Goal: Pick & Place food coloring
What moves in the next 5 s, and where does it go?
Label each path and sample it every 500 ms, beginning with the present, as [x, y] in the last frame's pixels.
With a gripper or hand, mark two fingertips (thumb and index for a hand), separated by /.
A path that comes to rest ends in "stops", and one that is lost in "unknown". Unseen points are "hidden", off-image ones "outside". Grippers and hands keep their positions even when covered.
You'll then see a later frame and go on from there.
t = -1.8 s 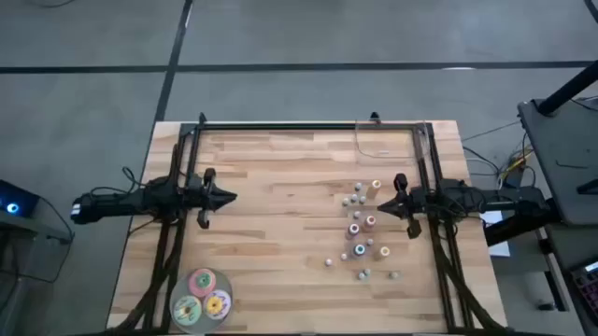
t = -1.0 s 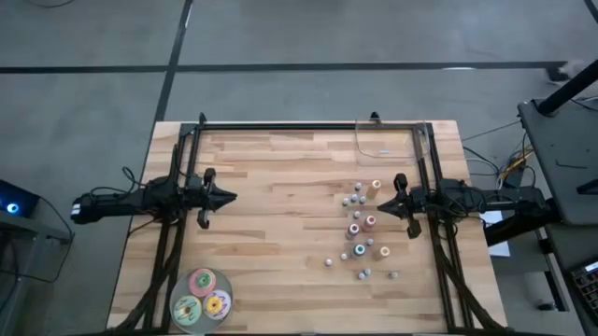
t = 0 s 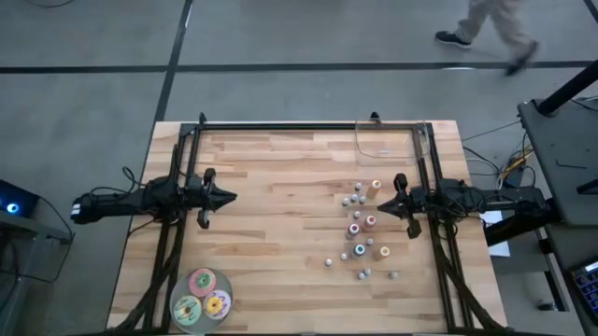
right gripper: [377, 207]/[377, 209] [377, 207]/[377, 209] [377, 207]/[377, 209] [398, 206]/[399, 208] [420, 205]/[421, 207] [456, 193]/[457, 194] [514, 164]/[516, 164] [552, 128]/[554, 129] [547, 113]/[549, 114] [522, 115]/[523, 117] [481, 128]/[482, 130]

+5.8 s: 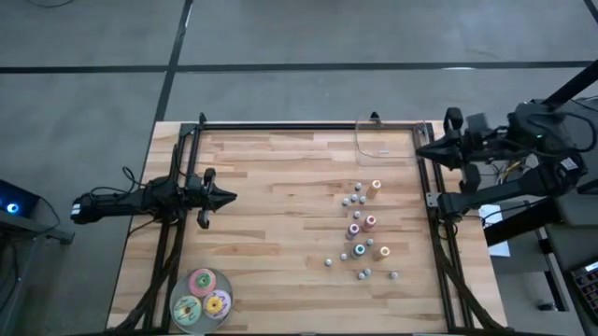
right gripper: [415, 150]/[415, 152] [400, 164]/[400, 166] [384, 170]/[384, 173] [373, 171]/[373, 172] [372, 163]/[372, 165] [372, 155]/[372, 157] [375, 155]/[375, 157] [374, 160]/[374, 162] [374, 164]/[374, 166] [377, 166]/[376, 172] [377, 167]/[376, 180]

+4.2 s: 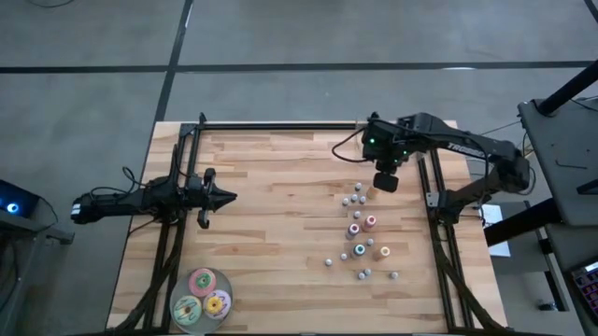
orange food coloring bottle: [373, 189] [373, 189] [373, 189] [373, 189] [373, 189] [373, 189] [373, 189] [372, 178] [370, 158] [368, 138] [366, 125]
right gripper: [376, 165]/[376, 167] [377, 167]/[376, 175] [377, 168]/[376, 184] [376, 173]/[375, 191] [375, 176]/[374, 194] [375, 179]/[374, 193] [375, 181]/[374, 191] [374, 170]/[373, 179] [374, 151]/[371, 159] [373, 132]/[369, 139] [371, 119]/[366, 126]

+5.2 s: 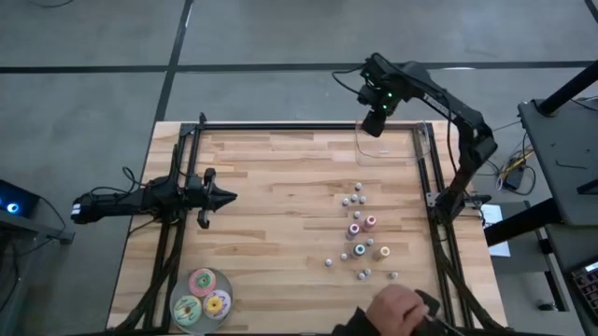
right gripper: [371, 114]/[365, 120] [367, 119]/[362, 124] [367, 122]/[361, 128] [367, 123]/[361, 129] [367, 124]/[361, 130] [369, 123]/[361, 131] [372, 118]/[360, 129] [375, 120]/[366, 133] [378, 122]/[373, 137] [391, 149]/[387, 164] [384, 166]/[381, 181]
human hand: [426, 309]/[420, 300] [408, 287]/[404, 280] [400, 276]/[395, 271] [400, 275]/[396, 270] [401, 273]/[396, 269] [402, 273]/[396, 269] [406, 276]/[402, 272] [428, 306]/[422, 301] [450, 334]/[442, 329] outside outside

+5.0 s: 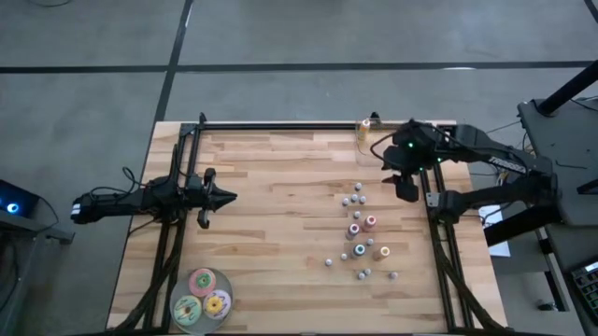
right gripper: [384, 166]/[381, 181] [381, 184]/[380, 200] [375, 191]/[375, 207] [372, 197]/[372, 213] [373, 204]/[374, 220] [372, 209]/[375, 224] [371, 211]/[374, 227] [369, 212]/[372, 228] stops

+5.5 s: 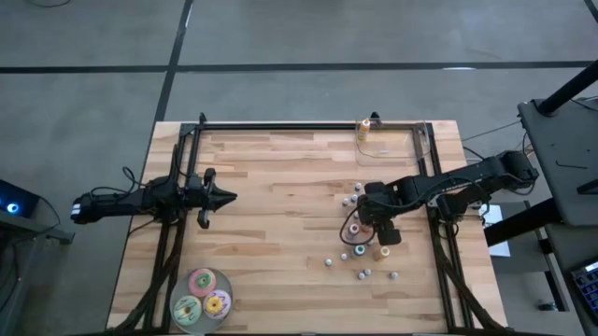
red food coloring bottle: [368, 224] [368, 223] [368, 215] [370, 184] [373, 156] [377, 139] [375, 133] hidden hidden hidden [378, 127]
right gripper: [368, 218]/[370, 227] [368, 217]/[370, 225] [369, 209]/[371, 217] [372, 178]/[372, 186] [376, 149]/[373, 157] [381, 132]/[377, 139] [380, 125]/[374, 131] [380, 119]/[375, 124] stops
human hand: outside outside outside outside outside outside [441, 322]/[435, 313] [439, 301]/[434, 293] [437, 296]/[433, 288] [435, 291]/[432, 284] [434, 288]/[431, 281]

